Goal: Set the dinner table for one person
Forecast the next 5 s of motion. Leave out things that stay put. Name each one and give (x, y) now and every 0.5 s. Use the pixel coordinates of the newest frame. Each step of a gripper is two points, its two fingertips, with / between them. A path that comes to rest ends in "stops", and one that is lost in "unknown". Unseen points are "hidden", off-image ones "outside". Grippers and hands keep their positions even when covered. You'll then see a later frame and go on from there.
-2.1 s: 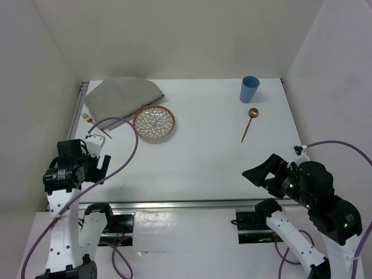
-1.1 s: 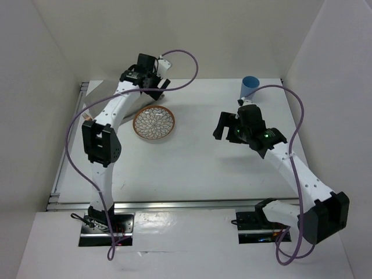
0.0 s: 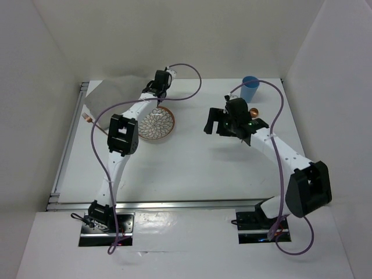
grey cloth placemat: (121, 101) (148, 75) (198, 99) (191, 141) (164, 164) (164, 163) (171, 148) (181, 145) (188, 166) (187, 171) (187, 171)
robot's left gripper: (153, 90)/(153, 90) (143, 36)/(143, 36) (206, 57)/(206, 57) (157, 90)/(157, 90) (148, 135)/(148, 135) (144, 131)/(144, 131) (133, 120)/(133, 120) (122, 130)/(122, 130) (133, 143)/(133, 143) (139, 145)/(139, 145) (141, 150)/(141, 150)
robot's right gripper: (205, 130)/(222, 131) (213, 127)/(231, 129) (230, 135)/(249, 139) (226, 146)/(243, 150) (209, 153)/(225, 156) (202, 145)/(206, 146) (217, 128)/(217, 128) (250, 117)/(250, 117) (251, 130)/(251, 130) (228, 137)/(228, 137) (224, 138)/(224, 138)

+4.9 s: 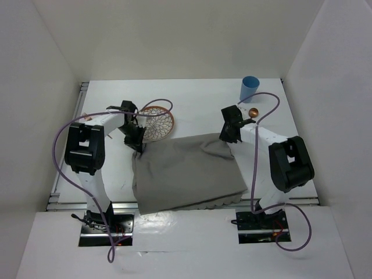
grey cloth placemat: (187, 173) (184, 165) (183, 156) (183, 153) (183, 153) (183, 153) (185, 153) stops
flower-patterned plate: (154, 123) (157, 113) (159, 103) stops
robot's left gripper: (141, 152)/(141, 152) (143, 136)/(143, 136) (144, 124)/(144, 124) (133, 126)/(140, 127) (129, 131)/(136, 132) (128, 144)/(135, 145) (128, 140)/(135, 140) (128, 139)/(135, 140) (123, 130)/(130, 130) (109, 132)/(116, 132) (131, 103)/(138, 103)
robot's right gripper: (225, 139)/(225, 139) (224, 129)/(224, 129) (225, 122)/(225, 122) (222, 117)/(229, 118) (225, 131)/(233, 133) (228, 143)/(228, 143) (230, 142)/(230, 142) (230, 139)/(230, 139) (230, 128)/(241, 131) (241, 123)/(251, 127) (235, 125)/(245, 128)

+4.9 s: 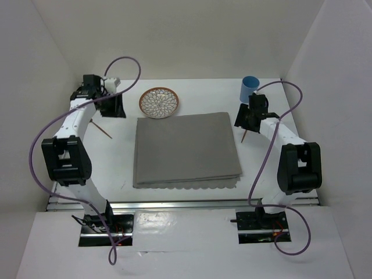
flower-patterned plate: (159, 103) (160, 103) (162, 103) (164, 105) (162, 96) (173, 130) (181, 152) (185, 153) stops
robot's left gripper: (118, 117)/(126, 117) (137, 108)/(144, 107) (143, 108)/(150, 107) (151, 107)/(151, 107) (151, 104)/(151, 104) (155, 115)/(155, 115) (168, 147)/(168, 147) (176, 141)/(176, 141) (173, 142)/(177, 144) (164, 124)/(173, 128) (129, 133)/(140, 134)
robot's right gripper: (237, 124)/(247, 127) (232, 126)/(242, 129) (232, 126)/(243, 129) (233, 127)/(243, 129) (231, 129)/(242, 131) (234, 130)/(245, 132) (239, 136)/(251, 138) (240, 137)/(252, 139) (240, 141)/(253, 143) (243, 133)/(254, 136) (247, 128)/(247, 128)

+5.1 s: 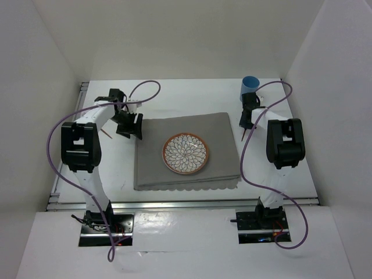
copper spoon: (248, 122) (245, 131) (239, 131) (226, 143) (221, 147) stops
copper fork: (96, 125) (96, 125) (96, 125) (96, 125) (96, 125) (96, 125) (96, 125) (96, 125) (97, 125) (102, 124) (122, 124)
robot's left gripper: (131, 138)/(142, 138) (139, 135)/(140, 135) (140, 131)/(141, 131) (137, 132)/(143, 133) (134, 133)/(141, 133) (132, 132)/(140, 133) (114, 118)/(127, 118) (90, 125)/(104, 120) (97, 134)/(109, 128) (102, 129)/(102, 129) (121, 131)/(121, 131)
robot's right gripper: (247, 128)/(247, 128) (245, 137)/(245, 137) (242, 136)/(242, 136) (227, 147)/(227, 147) (221, 153)/(221, 153) (217, 154)/(221, 155) (217, 140)/(229, 142) (216, 138)/(228, 139) (220, 140)/(232, 141) (223, 139)/(235, 140) (224, 138)/(236, 140)

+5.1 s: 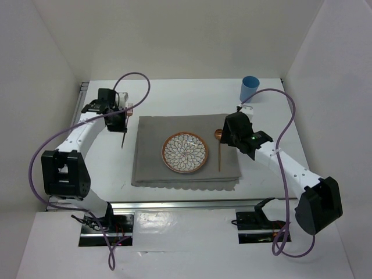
copper fork: (126, 124) (146, 142) (151, 149) stops
blue cup: (249, 90) (249, 90) (249, 90) hidden hidden (249, 90) (249, 90) (239, 94) (212, 104) (210, 116) (211, 115)
robot's left gripper: (126, 132)/(126, 132) (147, 149)/(147, 149) (152, 154)/(152, 154) (145, 155)/(161, 153) (141, 135)/(158, 134) (135, 121)/(152, 122) (134, 122)/(151, 123) (133, 122)/(150, 123) (127, 125)/(145, 125) stops
robot's right gripper: (224, 137)/(236, 140) (226, 139)/(238, 142) (227, 140)/(239, 143) (223, 137)/(241, 140) (254, 74)/(269, 81) (258, 82)/(268, 86) (257, 89)/(260, 90) (247, 90)/(247, 90) (217, 105)/(218, 105) (218, 111)/(218, 111) (219, 111)/(220, 111)

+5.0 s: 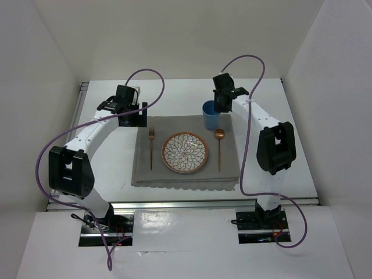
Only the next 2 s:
robot's left gripper: (127, 125)/(145, 125) (127, 125)/(145, 125) (127, 125)/(145, 125) (113, 122)/(131, 122) (69, 146)/(91, 143)
robot's right gripper: (220, 111)/(220, 111) (219, 113)/(223, 113) (215, 108)/(228, 108) (238, 93)/(259, 98) (251, 135)/(272, 144)

